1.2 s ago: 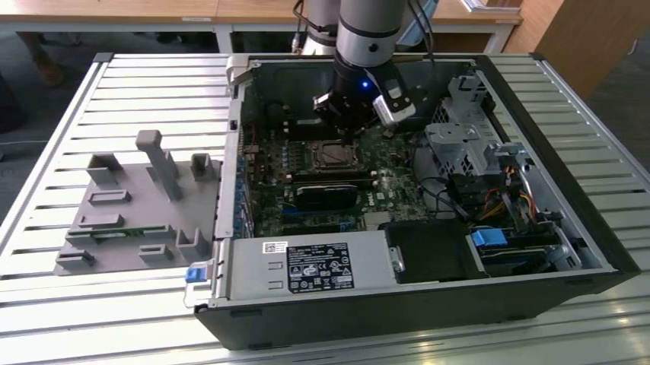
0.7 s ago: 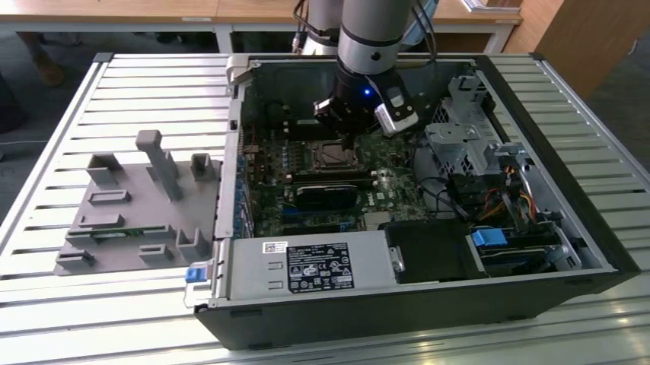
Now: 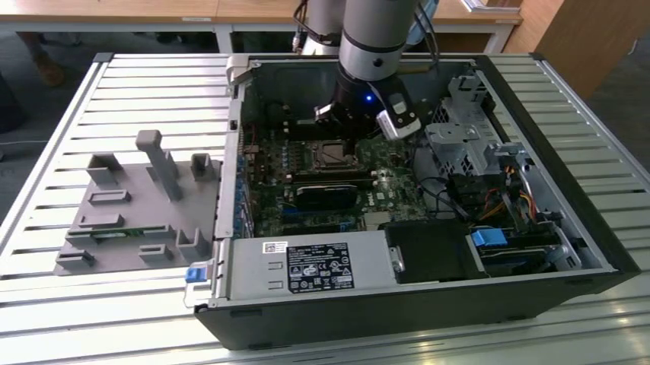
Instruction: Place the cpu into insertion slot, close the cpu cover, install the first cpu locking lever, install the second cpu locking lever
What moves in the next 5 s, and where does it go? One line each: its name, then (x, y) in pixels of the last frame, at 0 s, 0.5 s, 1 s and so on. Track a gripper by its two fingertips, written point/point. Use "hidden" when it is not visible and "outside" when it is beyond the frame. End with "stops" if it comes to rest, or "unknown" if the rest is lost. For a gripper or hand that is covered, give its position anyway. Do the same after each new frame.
gripper: (356, 167)/(355, 167) (357, 170)/(356, 170) (355, 173)/(354, 173) (347, 175)/(346, 175) (339, 177)/(338, 177) (336, 180)/(335, 181) (334, 182)/(333, 182) (333, 183)/(332, 183) (329, 185)/(328, 185) stops

